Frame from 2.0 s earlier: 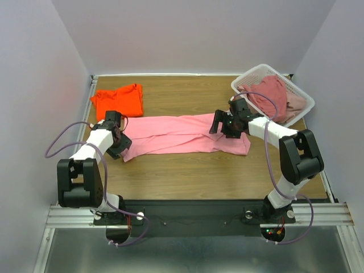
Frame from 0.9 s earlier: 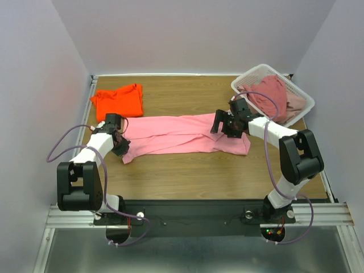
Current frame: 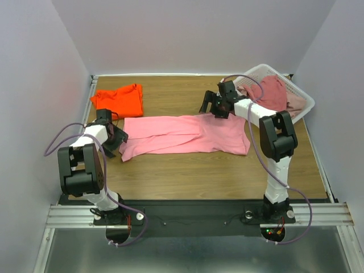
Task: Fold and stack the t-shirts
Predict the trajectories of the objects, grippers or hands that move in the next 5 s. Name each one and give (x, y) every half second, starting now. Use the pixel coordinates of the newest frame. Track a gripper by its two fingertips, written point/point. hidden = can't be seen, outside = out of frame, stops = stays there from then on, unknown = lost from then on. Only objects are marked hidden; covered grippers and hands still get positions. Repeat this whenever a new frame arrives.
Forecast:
pink t-shirt: (187, 134) (187, 134) (187, 134) (188, 133) (188, 133) (188, 133) (188, 133) (188, 133) (178, 127) (173, 125) (184, 136)
robot's left gripper: (115, 155)/(126, 142) (117, 166)/(128, 150) (126, 161)/(128, 158) (125, 154)/(125, 154) (125, 141)/(125, 141) (122, 141)/(122, 141) (110, 143)/(121, 128) (129, 141)/(142, 128) (138, 153)/(151, 141) (155, 167)/(168, 154) (202, 186)/(217, 177)
robot's right gripper: (200, 112)/(215, 116) (205, 112)/(221, 115) (214, 136)/(230, 139) (215, 136)/(230, 140) (217, 136)/(233, 139) (219, 139)/(235, 143) (219, 139)/(236, 143) (218, 138)/(235, 142) (202, 114)/(218, 115) (184, 96)/(197, 94) (183, 90)/(196, 89)

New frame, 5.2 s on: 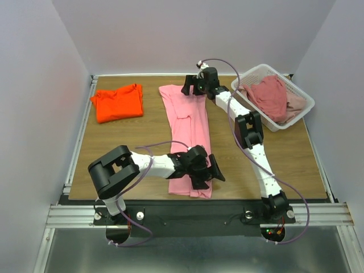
pink t-shirt: (189, 140) (189, 139) (189, 139) (189, 140) (189, 141) (189, 142) (189, 142) (188, 135) (188, 125) (187, 121) (187, 119)
robot's left gripper: (209, 188)/(224, 180) (202, 183)/(222, 177) (153, 194)/(170, 183) (172, 194)/(173, 193) (172, 197)/(172, 197) (173, 200)/(173, 200) (174, 199)/(174, 199) (181, 176)/(181, 176) (179, 141)/(179, 141) (175, 127)/(175, 127) (171, 124)/(171, 124)
robot's right gripper: (183, 90)/(196, 89) (191, 68)/(206, 67) (213, 122)/(229, 125) (217, 149)/(232, 153) (211, 183)/(225, 185) (212, 195)/(218, 196) (213, 197)/(213, 197) (206, 178)/(206, 178) (207, 143)/(207, 143) (210, 130)/(210, 130) (206, 123)/(206, 123)

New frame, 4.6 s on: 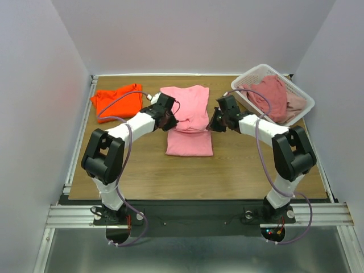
pink t-shirt: (187, 121) (187, 119) (187, 119) (187, 119) (187, 123) (191, 141) (191, 138) (192, 136) (191, 133) stops
robot's left gripper: (175, 125)/(175, 125) (170, 124)/(170, 123) (161, 130)/(177, 122) (164, 150)/(174, 144) (172, 151)/(172, 151) (176, 169)/(176, 169) (175, 146)/(175, 146) (169, 127)/(169, 127) (169, 118)/(169, 118) (160, 121)/(174, 112) (161, 132)/(176, 126)
robot's right gripper: (209, 128)/(209, 128) (205, 121)/(206, 121) (201, 121)/(216, 127) (205, 149)/(218, 153) (208, 153)/(208, 153) (220, 164)/(220, 164) (219, 139)/(219, 139) (213, 119)/(213, 119) (212, 112)/(212, 112) (206, 111)/(221, 117) (221, 138)/(236, 143)

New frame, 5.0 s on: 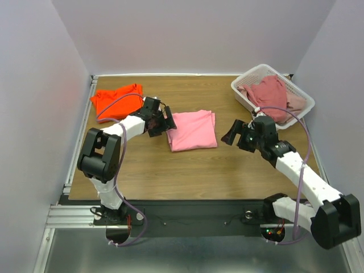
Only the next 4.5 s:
pink t-shirt: (192, 131) (194, 130) (179, 121) (142, 101) (132, 96) (129, 93) (125, 91) (121, 94) (119, 96) (118, 97)
robot's left gripper: (161, 133)/(176, 127) (172, 129)/(174, 128) (161, 110)/(161, 110) (132, 85)/(132, 85) (126, 78)/(126, 78) (124, 75)/(124, 75) (119, 68)/(119, 68) (106, 84)/(110, 84) (97, 84)/(115, 78) (149, 137)/(167, 131)
robot's right gripper: (221, 139)/(236, 144) (222, 143)/(236, 147) (224, 145)/(239, 149) (226, 148)/(242, 152) (226, 148)/(242, 152) (227, 148)/(244, 153) (228, 148)/(244, 153) (228, 148)/(244, 153) (229, 146)/(246, 151) (233, 142)/(250, 148)

